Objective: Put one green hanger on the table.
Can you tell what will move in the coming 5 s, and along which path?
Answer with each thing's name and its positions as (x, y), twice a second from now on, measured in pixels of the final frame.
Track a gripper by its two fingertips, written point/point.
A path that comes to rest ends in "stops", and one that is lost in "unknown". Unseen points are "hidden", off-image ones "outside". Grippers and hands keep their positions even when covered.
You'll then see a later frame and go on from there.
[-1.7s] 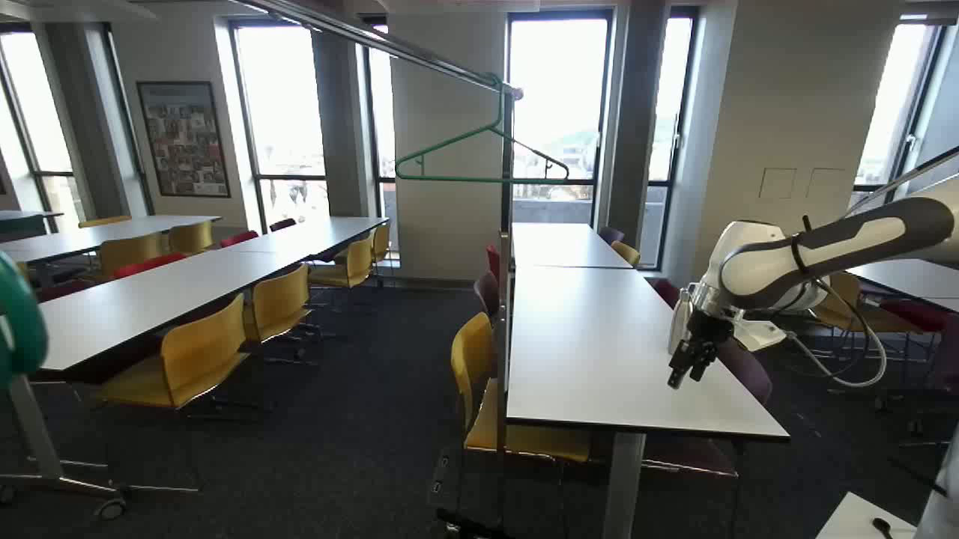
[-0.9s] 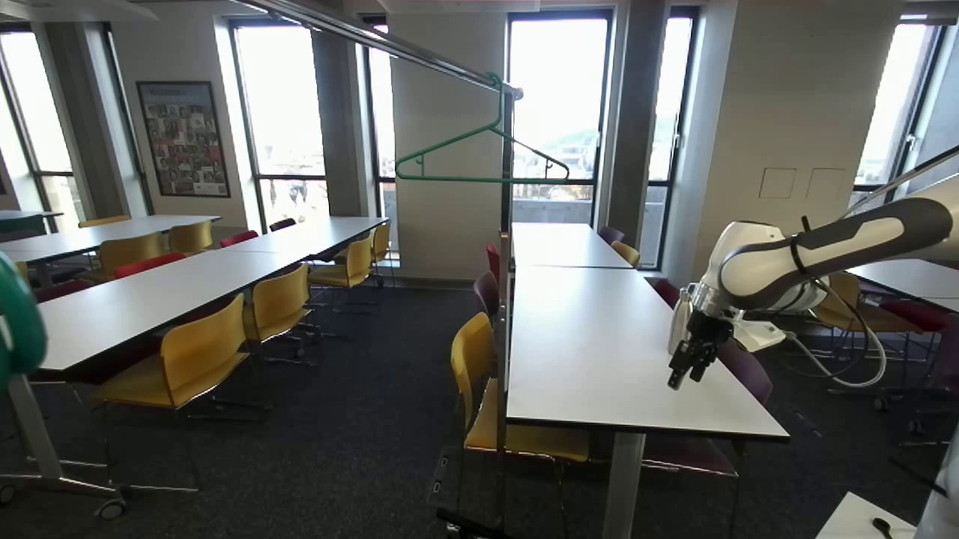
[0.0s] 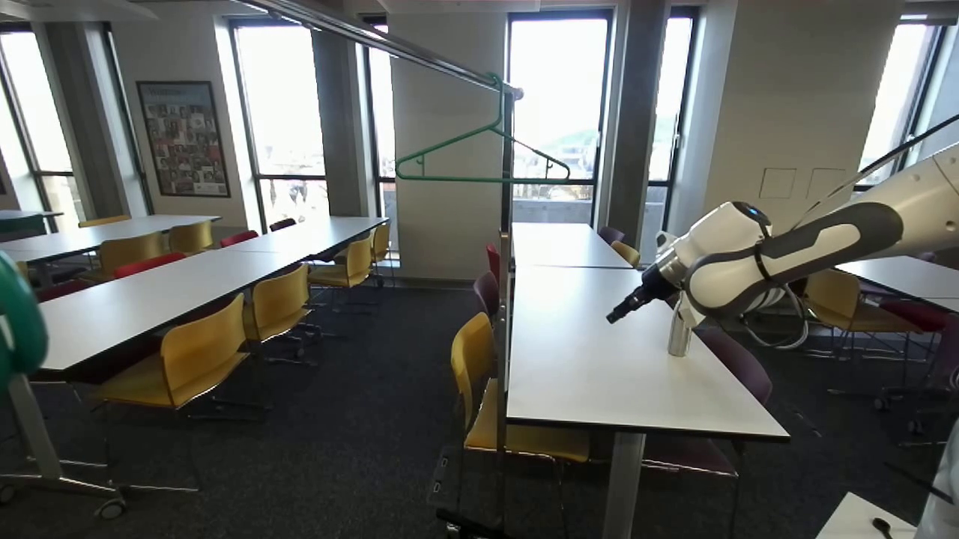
gripper: (629, 307)/(610, 321) (603, 280)/(583, 295) (604, 285)/(585, 300) (598, 269)/(577, 282) (564, 240)/(539, 239) (526, 219)/(504, 203) (494, 207)/(475, 181) (495, 208)/(475, 182) (498, 184)/(483, 153) (513, 181)/(499, 150) (479, 193)/(463, 161)

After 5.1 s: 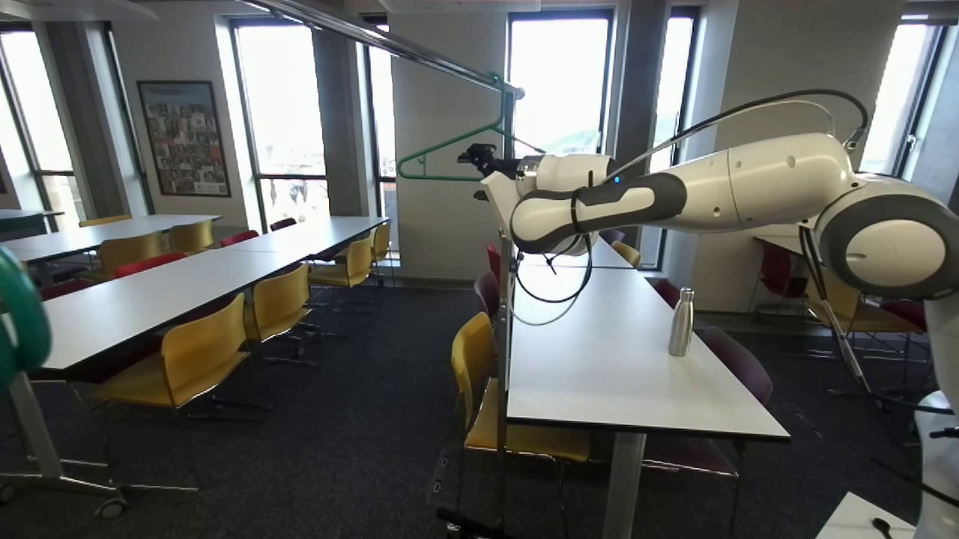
gripper: (476, 192)/(460, 159) (469, 192)/(454, 159) (481, 188)/(466, 155) (515, 190)/(501, 161) (519, 191)/(503, 164) (517, 195)/(500, 168) (511, 192)/(494, 165) (502, 189)/(486, 161) (494, 183)/(485, 166) (493, 193)/(480, 168) (489, 183)/(483, 173)

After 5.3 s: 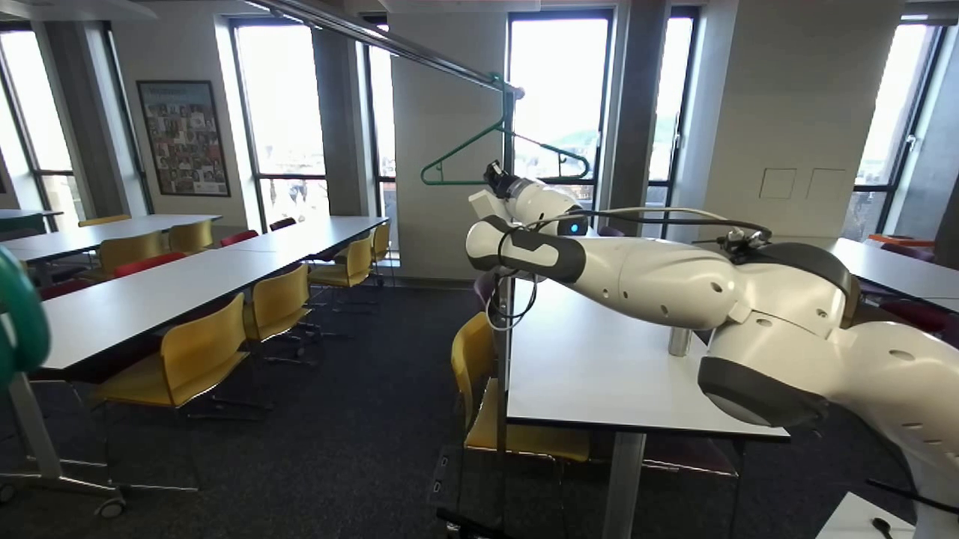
green plastic hanger: (503, 151) (502, 151) (491, 151) (483, 150) (486, 150) (491, 150) (493, 150) (491, 150) (496, 150) (491, 150) (485, 149)
gripper: (488, 176)/(487, 174) (489, 181)/(485, 173) (487, 201)/(477, 175) (479, 204)/(470, 169) (498, 192)/(493, 156) (506, 189)/(503, 152) (489, 191)/(486, 158) (485, 189)/(482, 161) (487, 196)/(482, 158) (488, 199)/(483, 161) (535, 181)/(532, 145)

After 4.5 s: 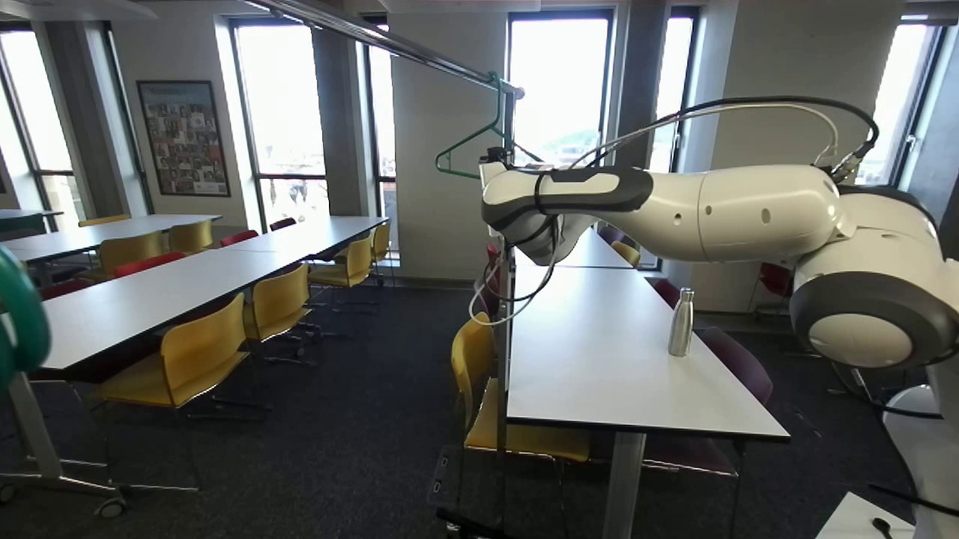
green plastic hanger: (491, 150) (485, 149) (479, 148) (495, 149) (495, 149) (495, 149) (491, 147) (485, 145) (485, 140) (499, 119) (530, 120)
gripper: (488, 199)/(483, 161) (532, 182)/(529, 146) (521, 190)/(515, 155) (480, 187)/(474, 148) (487, 186)/(483, 149) (492, 189)/(487, 152) (492, 184)/(489, 163) (491, 176)/(490, 172) (490, 174)/(490, 170) (504, 148)/(504, 144) (539, 146)/(538, 142)

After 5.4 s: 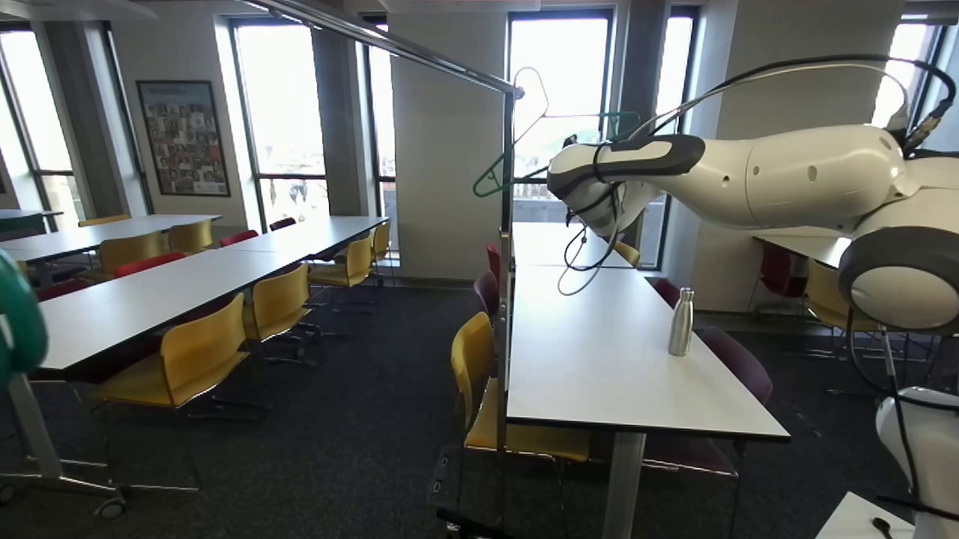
green plastic hanger: (554, 139) (571, 166) (586, 210) (599, 237) (612, 269) (619, 298) (615, 308) (607, 309) (606, 310) (610, 314) (613, 319)
gripper: (561, 162)/(560, 159) (579, 185)/(577, 182) (590, 236)/(588, 233) (609, 251)/(607, 248) (639, 292)/(636, 289) (633, 311)/(630, 309) (634, 329)/(632, 327) (613, 323)/(611, 320) (618, 330)/(616, 328) (629, 333)/(627, 330) (628, 333)/(626, 331)

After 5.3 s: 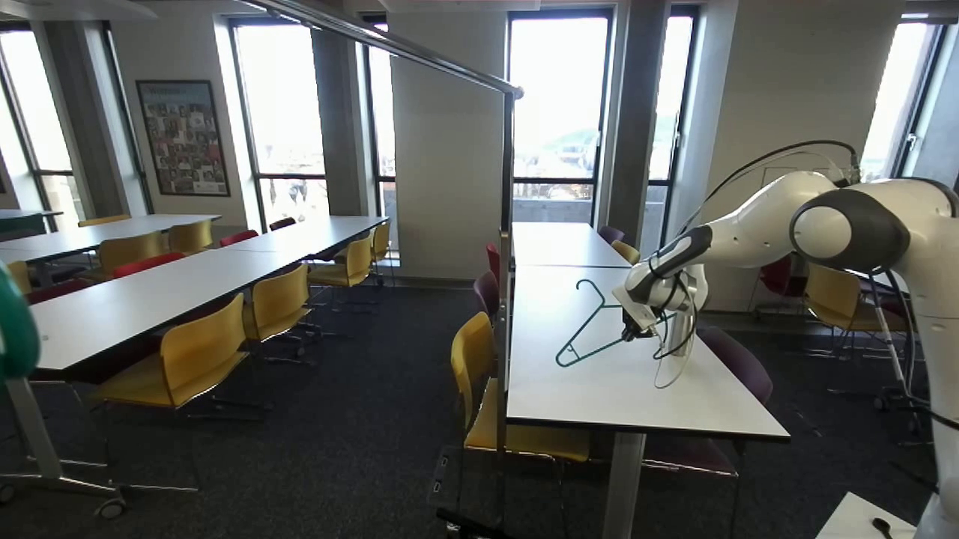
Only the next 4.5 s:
green plastic hanger: (616, 322) (620, 340) (630, 365) (636, 374) (640, 374) (643, 376) (641, 386) stops
gripper: (627, 339)/(625, 337) (632, 358)/(630, 356) (643, 386)/(641, 383) (643, 392)/(641, 390) (642, 392)/(641, 390) (645, 392)/(645, 390) (646, 400)/(646, 397) (647, 402)/(643, 390) (642, 369)/(630, 346) (630, 346)/(611, 321)

